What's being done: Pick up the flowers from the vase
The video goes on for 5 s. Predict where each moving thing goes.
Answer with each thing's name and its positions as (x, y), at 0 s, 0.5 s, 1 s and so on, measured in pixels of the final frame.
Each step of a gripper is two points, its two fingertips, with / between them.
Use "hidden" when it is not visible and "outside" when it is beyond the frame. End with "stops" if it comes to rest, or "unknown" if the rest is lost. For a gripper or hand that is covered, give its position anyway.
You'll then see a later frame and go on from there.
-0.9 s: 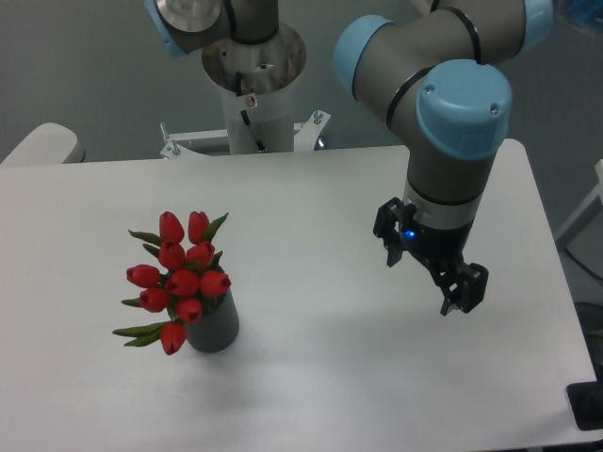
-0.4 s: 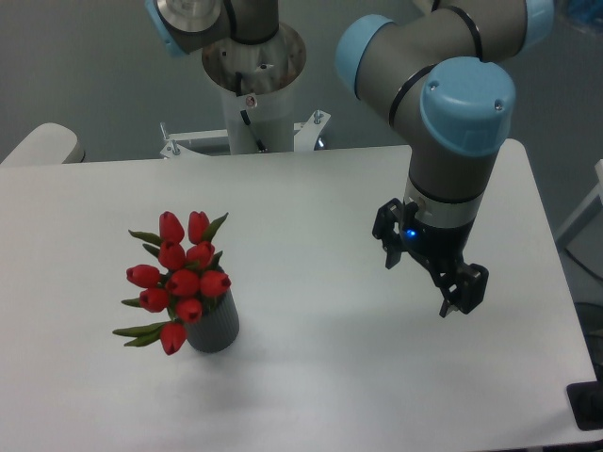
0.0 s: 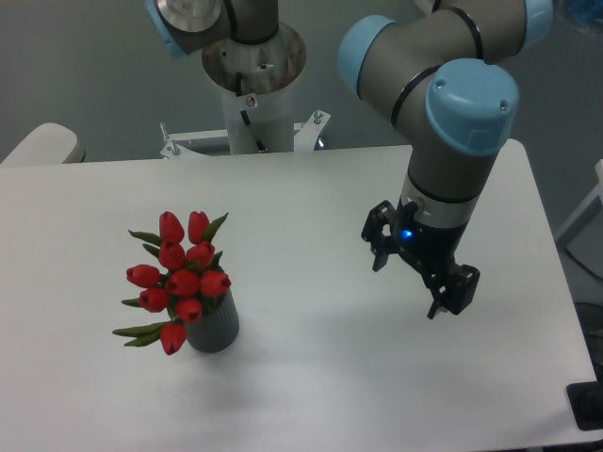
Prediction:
gripper: (434, 311)/(383, 268) (399, 307)/(348, 266) (354, 315)/(301, 277) (312, 323)/(264, 281) (297, 311)/(254, 266) (262, 298)/(226, 253) (243, 297)/(208, 251) (218, 303)/(187, 255) (202, 309)/(173, 260) (192, 306)/(173, 272) (189, 302)/(177, 281)

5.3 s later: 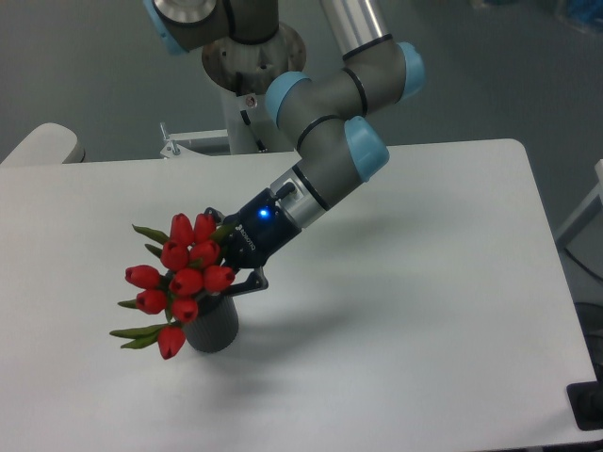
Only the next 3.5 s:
red tulip bouquet: (179, 284) (179, 269) (181, 255) (196, 245) (230, 240) (311, 263) (410, 284) (449, 276)
gripper: (192, 300)/(179, 279) (190, 286)/(175, 264) (184, 274)/(166, 251) (202, 266)/(181, 243) (216, 259)/(192, 235) (296, 285)/(270, 262) (404, 313)/(376, 294) (453, 293)/(424, 277)

